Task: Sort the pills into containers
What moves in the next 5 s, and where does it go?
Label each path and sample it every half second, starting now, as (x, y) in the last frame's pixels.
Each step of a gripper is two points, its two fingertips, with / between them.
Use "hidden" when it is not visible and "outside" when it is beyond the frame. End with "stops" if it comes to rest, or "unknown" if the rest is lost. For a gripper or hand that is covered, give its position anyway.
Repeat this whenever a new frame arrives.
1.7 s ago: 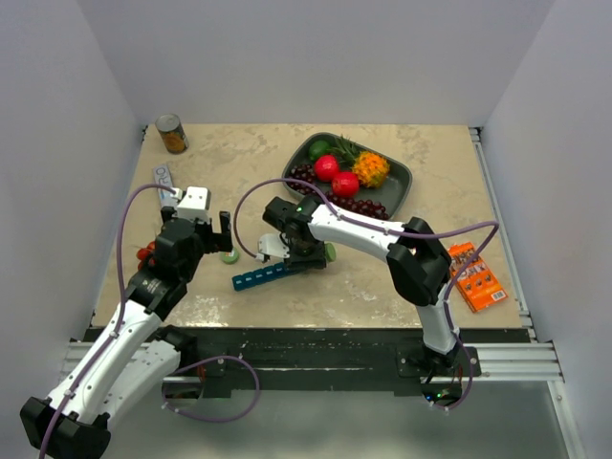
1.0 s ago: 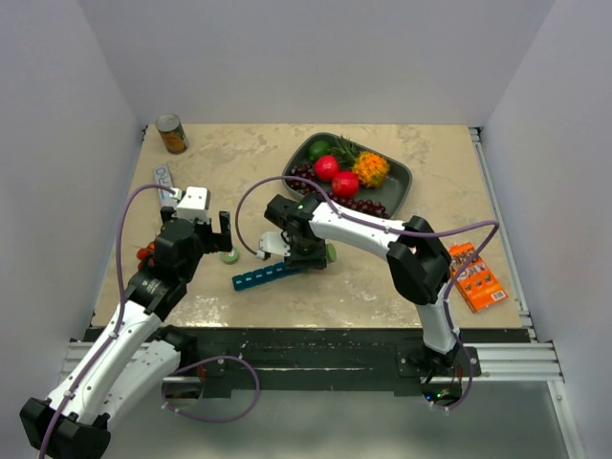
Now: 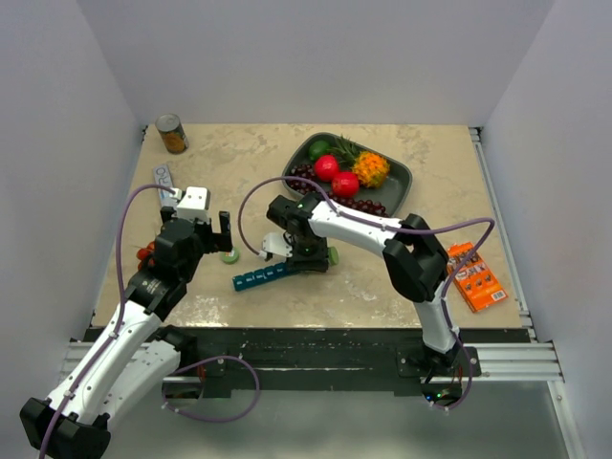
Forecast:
green pill bottle: (320, 257) (320, 240) (319, 210) (349, 192) (360, 166) (350, 138) (334, 197) (318, 249) (316, 251) (320, 257) (320, 256)
robot's right gripper: (325, 268)/(323, 251) (323, 266)/(322, 250) (322, 239)/(323, 222) (353, 199)/(349, 172) (346, 154)/(350, 136) (342, 148)/(353, 135) (337, 241)/(336, 222) (324, 266)/(323, 249) stops

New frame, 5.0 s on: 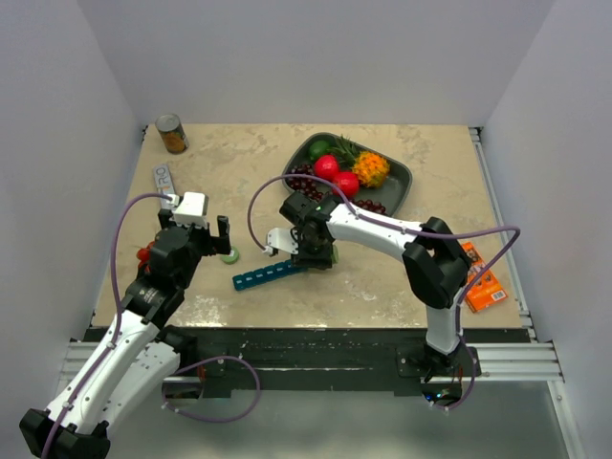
green pill bottle: (320, 255) (323, 254) (323, 254) (322, 255) (311, 230) (318, 244) (325, 250) (325, 245) (326, 242) (329, 242) (336, 244)
green bottle cap: (229, 255) (229, 255) (229, 255) (229, 255) (229, 255) (229, 255) (229, 255) hidden hidden hidden (278, 232)
robot's left gripper: (190, 219)/(227, 224) (190, 219)/(227, 224) (190, 219)/(227, 224) (189, 219)/(226, 223) (202, 223)/(236, 224) (209, 232)/(243, 229) (215, 246)/(247, 243) (217, 254)/(242, 253) (222, 254)/(239, 253) (237, 234)/(253, 234) (282, 236)/(291, 238)
robot's right gripper: (323, 266)/(322, 249) (327, 265)/(325, 248) (327, 264)/(325, 247) (325, 266)/(324, 249) (319, 245)/(318, 228) (318, 260)/(307, 239) (323, 263)/(316, 241) (325, 259)/(319, 238) (326, 258)/(322, 237) (329, 257)/(327, 236) (339, 258)/(339, 239)

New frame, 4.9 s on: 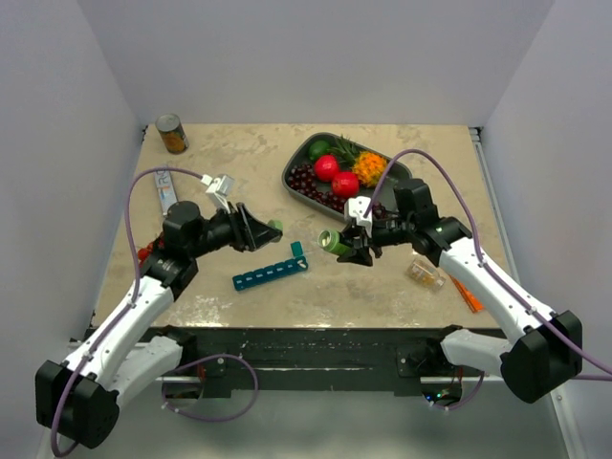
green bottle cap: (274, 230) (296, 238) (317, 246) (322, 245) (325, 243) (327, 248) (327, 251) (325, 249) (323, 246) (323, 243) (324, 240)
robot's left gripper: (271, 229)/(281, 231) (305, 242)/(312, 243) (314, 244)/(321, 245) (318, 243)/(326, 243) (320, 242)/(330, 242) (325, 249)/(332, 254) (324, 248)/(330, 256) (321, 246)/(328, 254) (316, 249)/(326, 261) (299, 238)/(312, 256) (305, 227)/(324, 234)
robot's right gripper: (338, 257)/(337, 238) (341, 258)/(341, 238) (339, 260)/(340, 241) (337, 263)/(338, 244) (338, 262)/(339, 243) (339, 274)/(339, 258) (338, 274)/(338, 258) (337, 272)/(336, 255) (336, 267)/(334, 250) (335, 265)/(332, 247) (337, 261)/(335, 242)

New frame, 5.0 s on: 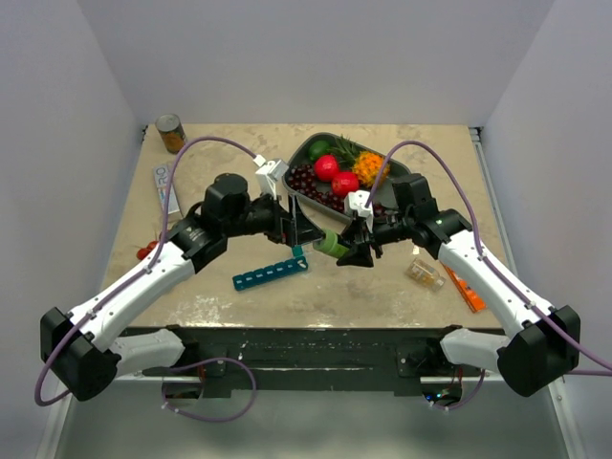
robot's left gripper: (306, 227)/(325, 234) (316, 237)/(329, 241) (320, 239)/(329, 247) (318, 230)/(322, 248) (296, 213)/(312, 229) (312, 236)/(332, 236) (324, 237)/(334, 237) (322, 248)/(325, 264) (296, 218)/(312, 249) (293, 221)/(314, 216) (312, 236)/(330, 232)
robot's right gripper: (337, 261)/(336, 242) (337, 260)/(336, 241) (337, 263)/(336, 245) (332, 265)/(329, 249) (335, 261)/(334, 243) (339, 254)/(341, 235) (339, 254)/(341, 235) (335, 274)/(333, 256) (333, 271)/(331, 252) (339, 262)/(340, 243) (340, 260)/(341, 241)

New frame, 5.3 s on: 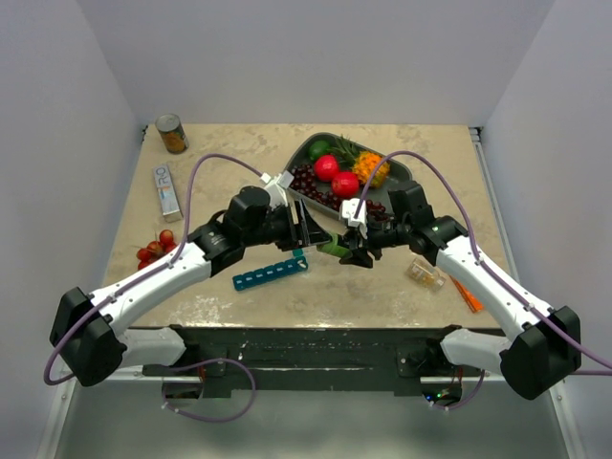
robot's left gripper: (317, 241)/(331, 238) (322, 246)/(332, 251) (322, 238)/(328, 255) (306, 222)/(321, 239) (321, 243)/(332, 249) (320, 246)/(326, 261) (317, 226)/(324, 265) (297, 228)/(313, 238) (308, 238)/(327, 231) (317, 252)/(335, 246) (324, 254)/(335, 258)
robot's right gripper: (340, 260)/(341, 241) (341, 267)/(342, 249) (338, 270)/(337, 252) (337, 266)/(335, 248) (337, 265)/(336, 247) (337, 269)/(335, 250) (337, 270)/(334, 252) (337, 267)/(335, 249) (338, 267)/(336, 248) (337, 266)/(336, 248) (339, 271)/(337, 253)

